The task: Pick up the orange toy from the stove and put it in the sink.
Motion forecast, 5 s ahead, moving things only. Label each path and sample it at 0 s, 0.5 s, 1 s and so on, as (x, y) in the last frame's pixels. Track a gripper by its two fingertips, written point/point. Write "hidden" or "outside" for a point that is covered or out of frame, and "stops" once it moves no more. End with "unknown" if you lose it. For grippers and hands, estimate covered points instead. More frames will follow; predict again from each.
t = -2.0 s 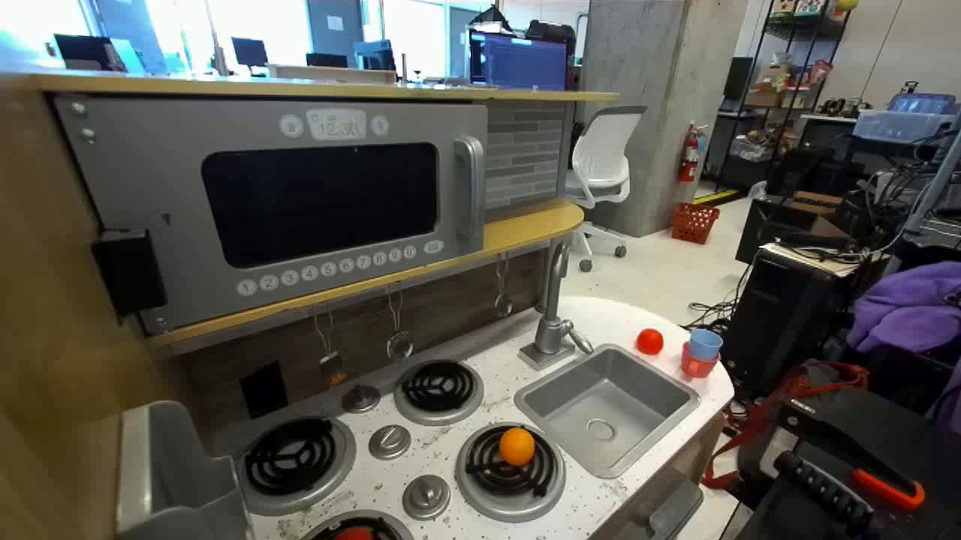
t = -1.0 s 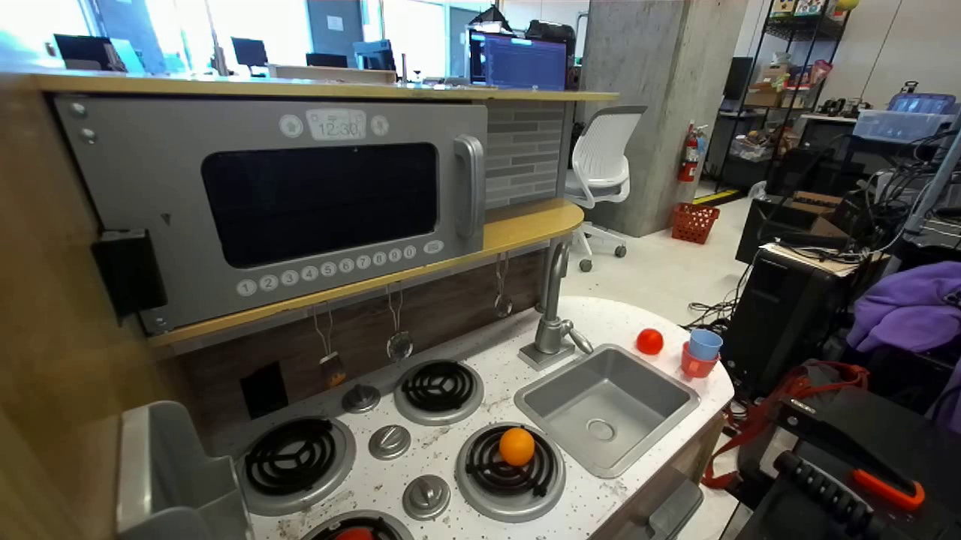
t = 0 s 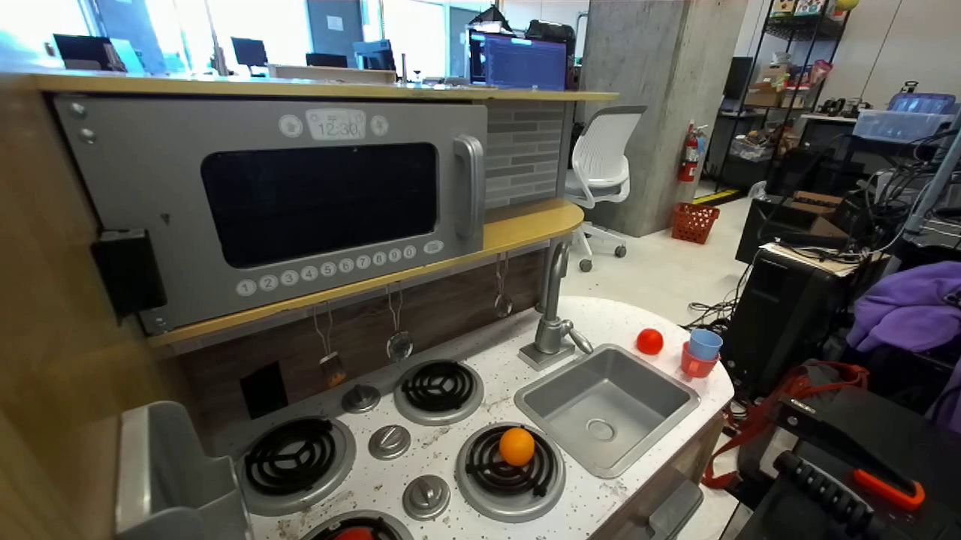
gripper: outside outside outside (776, 42)/(702, 17) (664, 206)/(595, 216) (626, 283)/(563, 305) (603, 339)/(545, 368) (606, 389)/(553, 426) (586, 399)/(534, 434) (556, 391)/(504, 423) (551, 419)/(499, 454)

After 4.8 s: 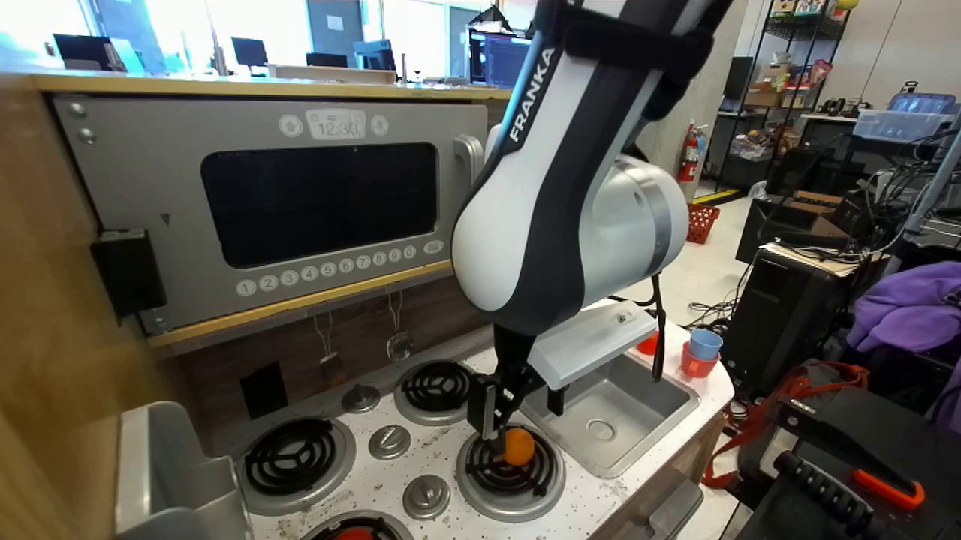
orange toy ball: (517, 445) (517, 445) (517, 445) (555, 424) (600, 402) (635, 387) (626, 403) (614, 413) (604, 421) stops
gripper: (553, 411)/(501, 445) (546, 427)/(497, 462) (530, 442)/(506, 461) (563, 423)/(541, 441) (625, 385)/(604, 399) (648, 386)/(627, 399) (638, 406)/(618, 418) (620, 421)/(601, 433) (627, 414)/(597, 434) (636, 402)/(598, 428) (653, 370)/(613, 394)

